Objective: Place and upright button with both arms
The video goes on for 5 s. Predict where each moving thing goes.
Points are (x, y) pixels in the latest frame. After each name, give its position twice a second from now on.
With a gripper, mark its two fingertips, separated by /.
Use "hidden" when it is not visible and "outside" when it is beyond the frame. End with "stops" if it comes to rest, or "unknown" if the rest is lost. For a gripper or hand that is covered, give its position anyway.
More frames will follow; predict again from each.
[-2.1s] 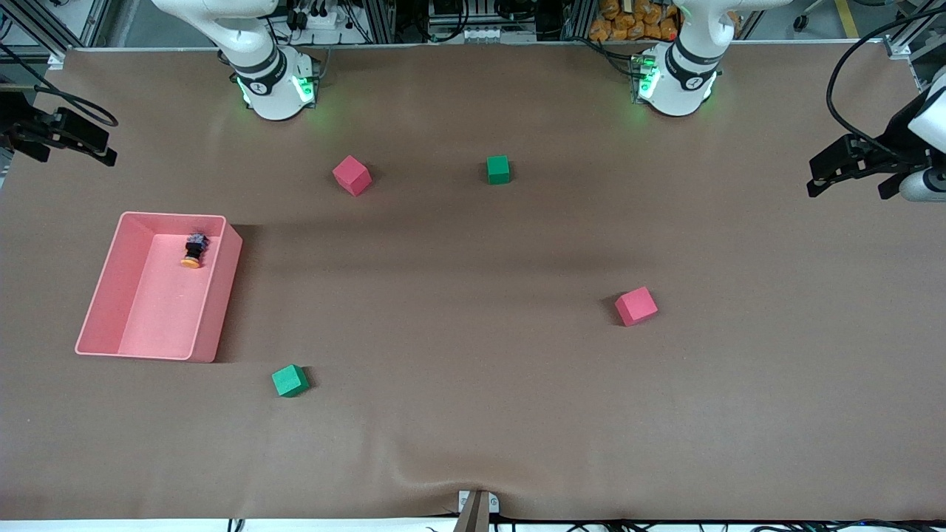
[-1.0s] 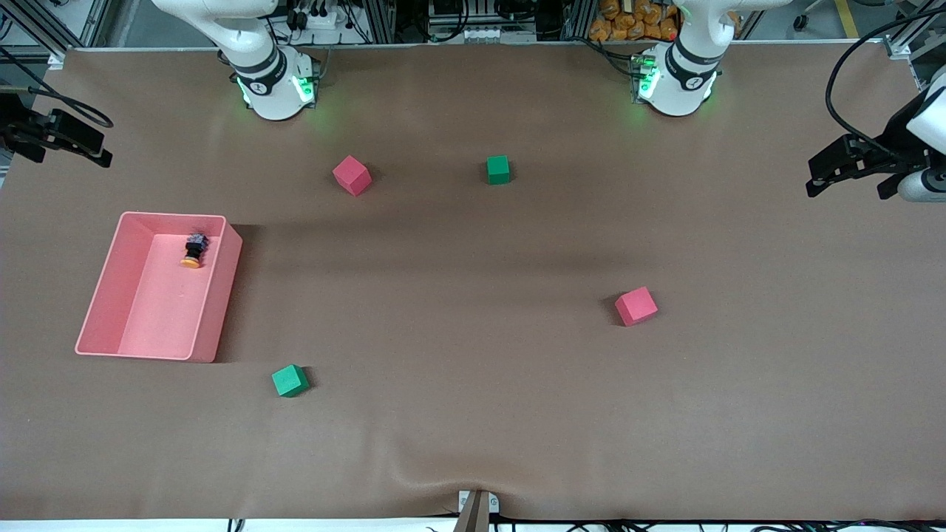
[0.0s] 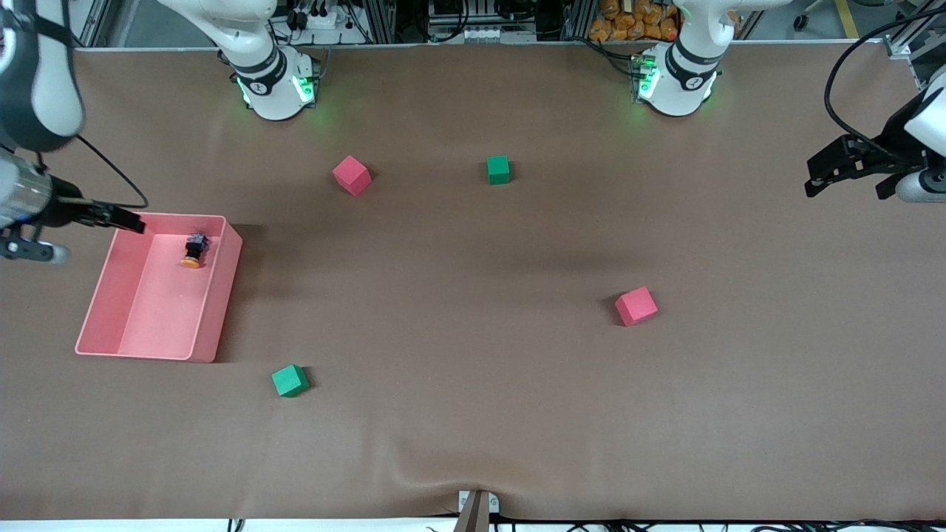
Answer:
black push button with orange cap: (194, 250) (194, 250) (194, 250) (194, 250) (193, 250) (178, 254) (163, 258) (148, 262) (215, 277) (294, 287) (396, 284)
robot's right gripper: (95, 222)/(141, 228) (131, 248)/(171, 250) (149, 253)/(185, 250) (172, 251)/(206, 247) (180, 245)/(214, 241) (192, 244)/(209, 242) (185, 246)/(201, 244) (143, 254)/(159, 250) (164, 277)/(183, 270) (293, 277)/(311, 272) (398, 274)/(416, 271)

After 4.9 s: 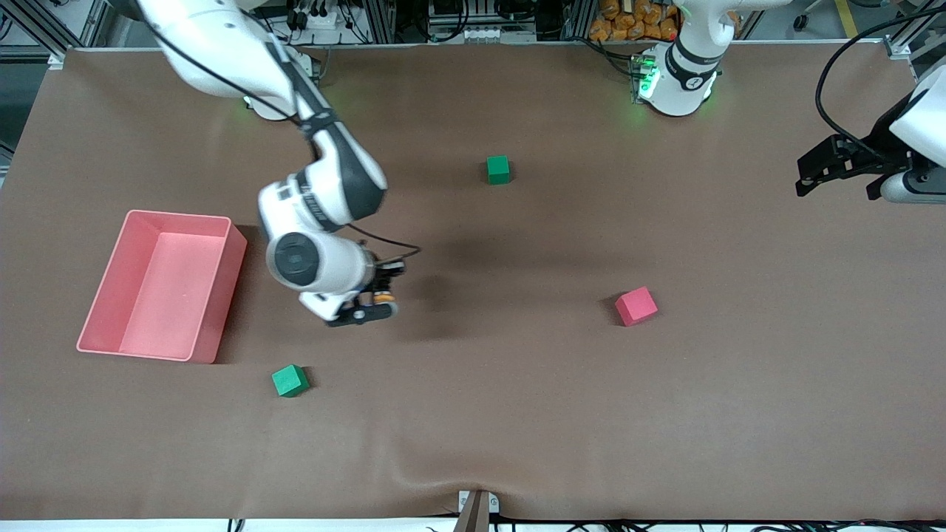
black push button with orange cap: (381, 285) (441, 279) (474, 276) (477, 276) (477, 276) (477, 276) (477, 276) (477, 276) (477, 276) (477, 276) hidden
robot's left gripper: (801, 192)/(867, 194) (796, 194)/(861, 196) (786, 200)/(850, 203) (764, 205)/(826, 210) (714, 229)/(772, 235) (635, 230)/(688, 236) (541, 221)/(588, 219) (505, 254)/(549, 251) (487, 266)/(529, 264) (473, 285)/(513, 283) (452, 269)/(491, 270)
robot's right gripper: (375, 275)/(393, 272) (445, 268)/(462, 265) (469, 270)/(485, 269) (466, 270)/(497, 269) (416, 264)/(460, 265) (261, 267)/(310, 270) (120, 240)/(174, 240) (22, 191)/(85, 186) (19, 172)/(84, 169) (30, 182)/(94, 179) (32, 183)/(95, 181)

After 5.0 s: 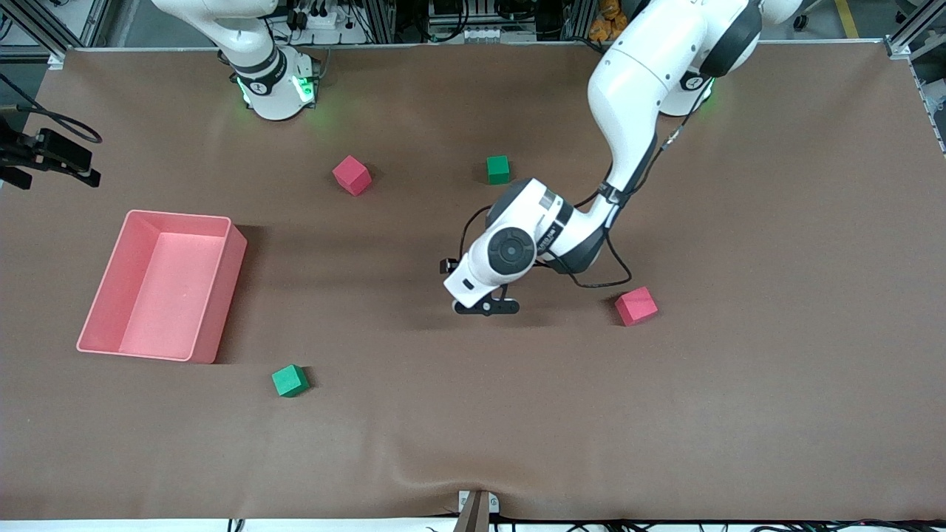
robot's left gripper: (452, 270)/(492, 270) (457, 267)/(496, 270) (460, 267)/(498, 270) (463, 267)/(497, 269) (464, 266)/(495, 268) (468, 266)/(492, 267) (470, 266)/(486, 267) (469, 274)/(487, 273) (471, 278)/(489, 275) (463, 283)/(481, 279) (469, 287)/(486, 282)

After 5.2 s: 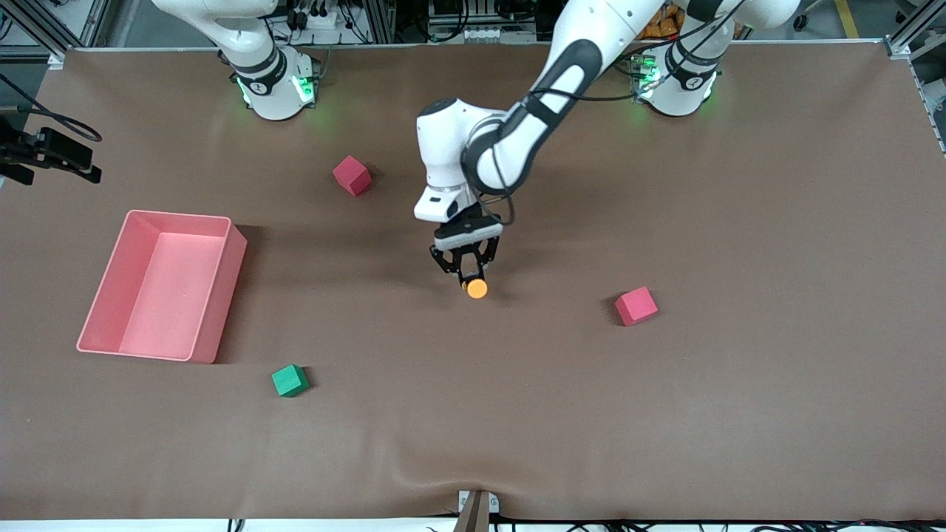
robot's left gripper: (463, 284)/(480, 279) (481, 288)/(497, 284) (475, 292)/(492, 288) (472, 293)/(488, 289) (473, 295)/(489, 291) (473, 295)/(489, 291) (470, 294)/(489, 290) (459, 293)/(495, 284) (452, 289)/(489, 279) (454, 274)/(491, 263) (456, 262)/(496, 248)

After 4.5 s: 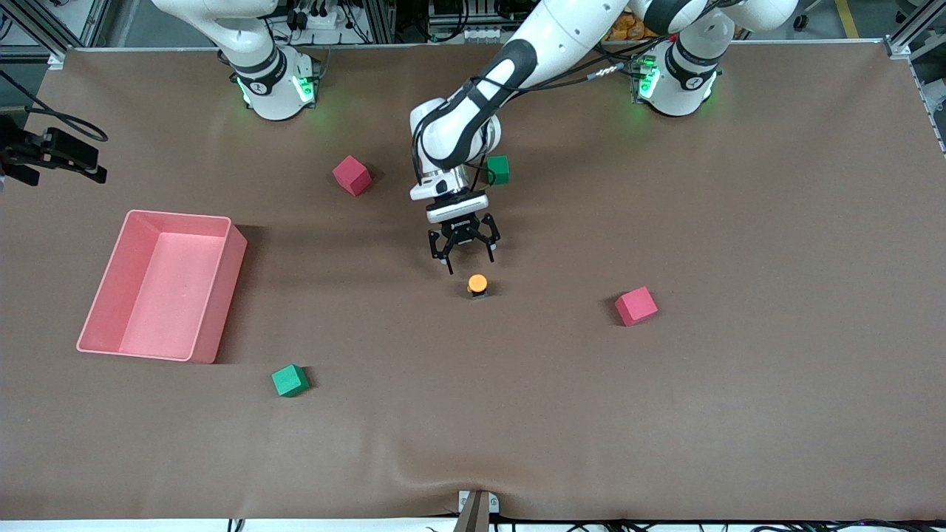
robot's left gripper: (453, 273)/(491, 262) (457, 262)/(497, 248) (486, 277)/(529, 260) (537, 304)/(585, 288) (621, 324)/(674, 312) (707, 279)/(762, 270) (777, 207)/(835, 201) (832, 184)/(893, 183) (850, 176)/(914, 174) (843, 176)/(908, 173) (843, 177)/(906, 172)
robot's right gripper: (39, 179)/(102, 177) (40, 179)/(102, 177) (40, 179)/(102, 177) (43, 179)/(104, 177) (45, 175)/(107, 172) (33, 152)/(98, 150) (32, 148)/(97, 147) (33, 154)/(98, 153) (37, 166)/(101, 164) stops

